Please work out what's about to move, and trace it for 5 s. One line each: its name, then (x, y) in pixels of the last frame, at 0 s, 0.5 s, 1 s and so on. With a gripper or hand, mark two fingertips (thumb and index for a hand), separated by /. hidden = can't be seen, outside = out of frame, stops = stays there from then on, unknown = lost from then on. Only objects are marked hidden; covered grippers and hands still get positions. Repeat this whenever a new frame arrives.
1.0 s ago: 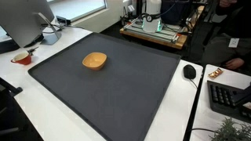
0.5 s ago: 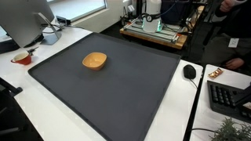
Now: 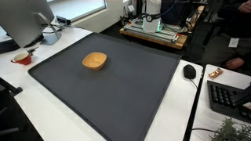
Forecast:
hand on the left: (247, 3)/(249, 6) (249, 10)/(249, 14) (246, 6)/(249, 10) (245, 6)/(249, 11) (245, 9)/(248, 15) (243, 15)/(243, 21) (240, 20)/(240, 26) (239, 16)/(238, 22) (236, 16)/(234, 23) (236, 16)/(233, 24) (237, 14)/(235, 21)
gripper: outside (102, 6)/(120, 6) (105, 17)/(122, 19) (103, 26)/(118, 31) (102, 36)/(115, 43) (103, 41)/(116, 47) (100, 44)/(113, 51) (102, 49)/(114, 54) (99, 51)/(111, 56) (101, 59)/(108, 62) (104, 62)/(105, 62)

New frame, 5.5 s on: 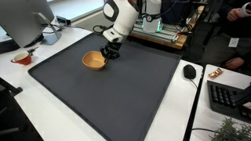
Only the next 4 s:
orange bowl: (95, 60) (95, 60) (94, 57) (95, 55) (95, 55) (95, 55) (95, 55) (96, 56) (97, 61)
hand on the left: (238, 11)/(236, 18) (241, 7)/(239, 14) (239, 1)/(240, 7) (239, 1)/(242, 8) (240, 2)/(243, 9) (240, 2)/(243, 9) (239, 3)/(241, 10) (234, 11)/(234, 18) (232, 11)/(232, 19)
gripper: (105, 62)/(105, 62) (105, 62)/(105, 62) (105, 59)/(105, 59) (106, 56)/(107, 57) (106, 57)/(107, 57) (106, 57)/(107, 57) (106, 57)/(107, 57) (107, 58)/(107, 58) (107, 61)/(108, 62)

